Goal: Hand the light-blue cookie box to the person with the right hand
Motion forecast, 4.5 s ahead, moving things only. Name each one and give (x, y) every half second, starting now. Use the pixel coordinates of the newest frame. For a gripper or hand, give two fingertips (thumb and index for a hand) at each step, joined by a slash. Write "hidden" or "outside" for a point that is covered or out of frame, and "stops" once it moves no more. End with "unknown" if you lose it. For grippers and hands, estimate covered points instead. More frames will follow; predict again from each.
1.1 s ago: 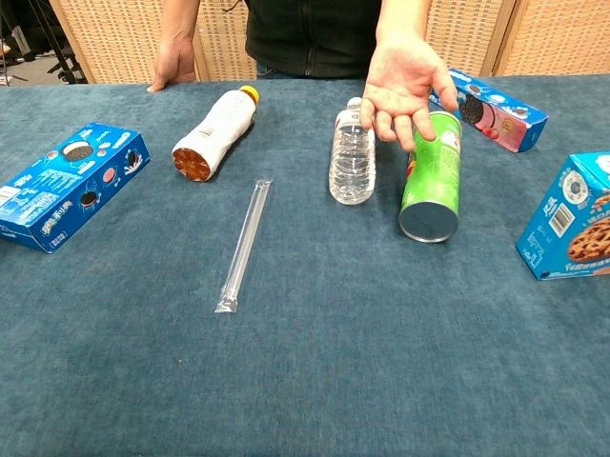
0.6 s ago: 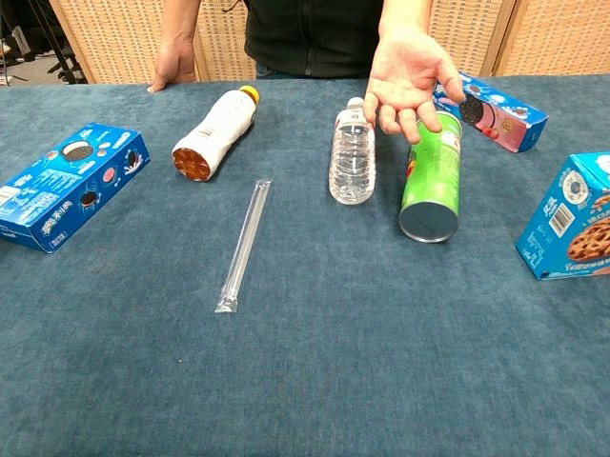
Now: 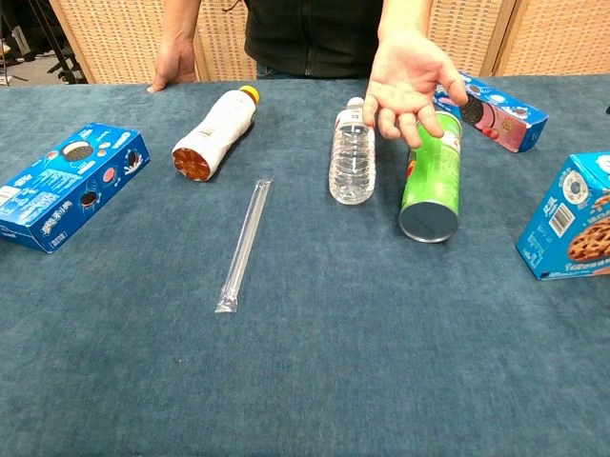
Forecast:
light-blue chocolate chip cookie box: (608, 213) (608, 206) (608, 133) (582, 58) (490, 4) (427, 39) (417, 47) (422, 56) (422, 60) (423, 63)
black robot gripper: outside (608, 192)/(608, 169) outside outside outside (465, 0)/(459, 21) (437, 0)/(454, 25) (452, 0)/(467, 11) outside outside
human hand on the right: (462, 103)/(438, 134) (465, 109)/(441, 144) (461, 113)/(440, 145) (465, 110)/(442, 141) (465, 107)/(444, 137) (461, 103)/(436, 131) (462, 101)/(436, 128) (471, 112)/(436, 139) (474, 117)/(436, 143) (477, 119)/(437, 145)

